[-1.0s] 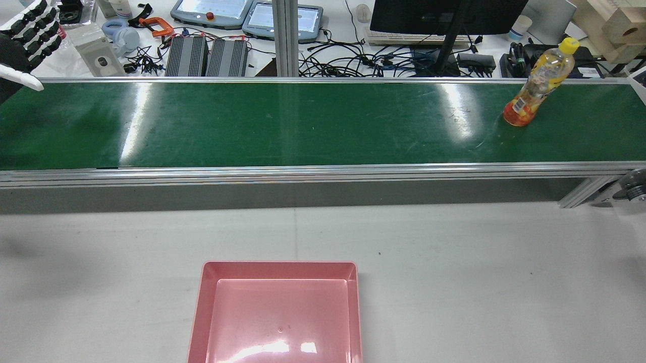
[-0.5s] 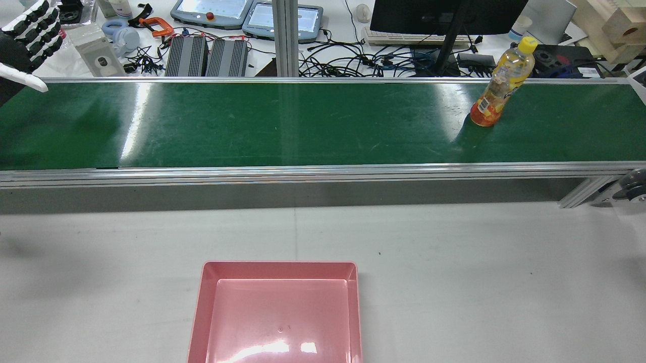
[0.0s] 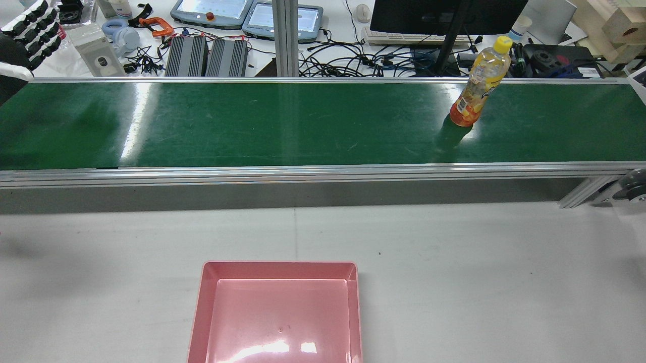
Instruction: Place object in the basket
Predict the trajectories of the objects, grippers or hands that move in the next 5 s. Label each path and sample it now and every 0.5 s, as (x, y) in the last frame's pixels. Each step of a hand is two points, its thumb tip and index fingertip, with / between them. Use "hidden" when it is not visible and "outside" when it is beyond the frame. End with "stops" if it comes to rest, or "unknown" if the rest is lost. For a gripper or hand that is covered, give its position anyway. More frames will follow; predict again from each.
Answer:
orange drink bottle with yellow cap: (479, 83) (454, 83) (432, 83) (402, 83) (361, 82) (333, 81) (299, 81) (270, 81) (261, 81) (221, 81) (180, 80)
left robot hand: (30, 78)/(43, 1) (34, 77)/(43, 2) (35, 77)/(43, 3) (36, 78)/(42, 5) (36, 77)/(40, 2) (43, 81)/(44, 5) (60, 93)/(61, 16) (71, 88)/(64, 12) (78, 88)/(70, 14) (99, 89)/(96, 14) (114, 100)/(114, 24)

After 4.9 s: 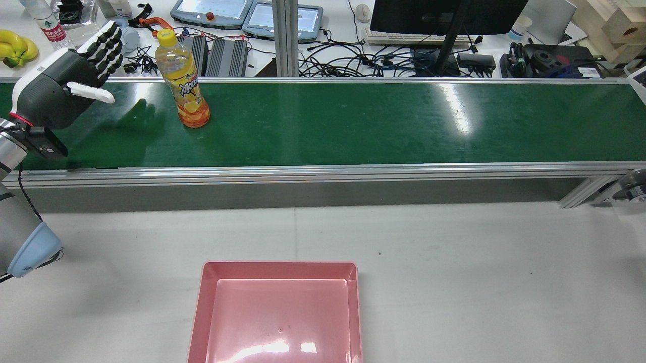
orange drink bottle with yellow cap: (183, 80) (158, 80) (117, 80) (110, 80) (95, 81) (90, 95) (120, 124) (214, 257) (243, 291) (248, 296) (250, 316)
left robot hand: (113, 100)/(113, 23) (117, 104)/(121, 31) (124, 102)/(134, 33) (122, 100)/(130, 35) (109, 90)/(117, 42) (102, 89)/(118, 62) (132, 122)/(155, 92) (228, 272)/(258, 228) (254, 310)/(284, 269) (259, 316)/(287, 268) (270, 345)/(305, 225)

